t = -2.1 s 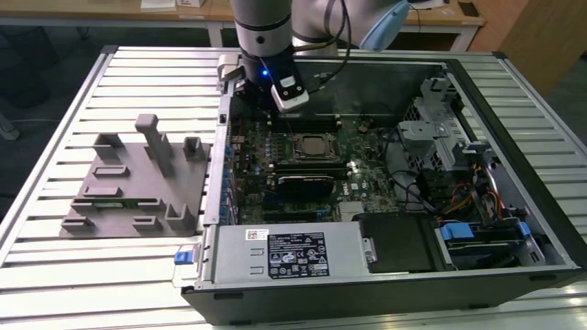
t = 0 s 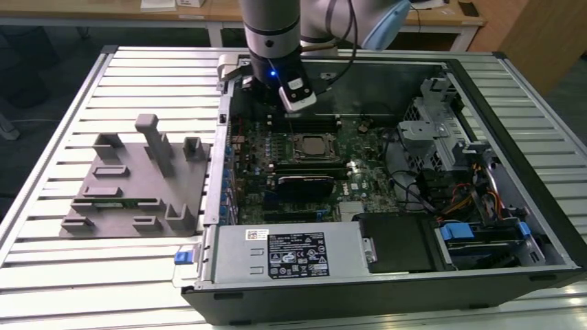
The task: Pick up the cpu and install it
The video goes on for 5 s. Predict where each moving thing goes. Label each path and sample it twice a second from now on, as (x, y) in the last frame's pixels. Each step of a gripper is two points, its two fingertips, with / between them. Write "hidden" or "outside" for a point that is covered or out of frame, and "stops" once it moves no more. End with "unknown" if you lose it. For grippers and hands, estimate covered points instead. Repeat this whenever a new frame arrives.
metal CPU socket lever: (290, 122) (297, 123) (309, 127) stops
gripper: (282, 115)/(282, 115) (289, 115)/(288, 115) (294, 115)/(294, 115) (298, 115)/(297, 114) (298, 114)/(297, 114) (298, 115)/(298, 115) (300, 116)/(300, 116) (302, 118)/(302, 118) (304, 119)/(304, 119) (307, 120)/(307, 120) (310, 120)/(310, 120)

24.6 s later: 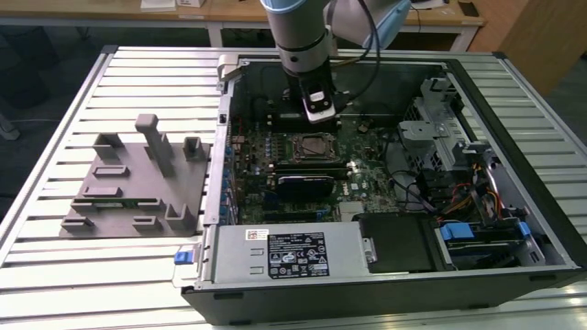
gripper: (320, 125)/(320, 125) (320, 127)/(320, 127) (317, 129)/(317, 129) (314, 131)/(314, 131) (314, 131)/(314, 131) (314, 132)/(314, 132) (315, 136)/(315, 136) (315, 140)/(315, 140) stops

